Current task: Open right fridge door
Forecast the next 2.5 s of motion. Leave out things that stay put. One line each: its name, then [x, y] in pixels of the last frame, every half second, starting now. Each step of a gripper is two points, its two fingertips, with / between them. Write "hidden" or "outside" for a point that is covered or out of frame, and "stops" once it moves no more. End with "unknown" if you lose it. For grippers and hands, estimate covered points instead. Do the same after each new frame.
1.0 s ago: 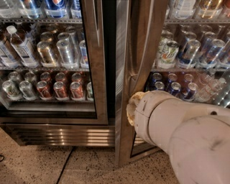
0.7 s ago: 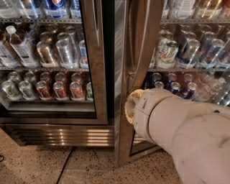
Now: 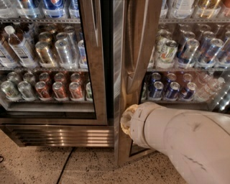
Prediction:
steel-framed glass fridge door: [171, 74] [172, 73] [172, 73] [176, 75] [186, 82] [196, 88]
robot gripper: [126, 112]/[123, 123] [123, 120]/[120, 130] [116, 122]/[113, 132] [106, 121]/[104, 130] [96, 122]/[94, 132] [87, 123]/[84, 133]

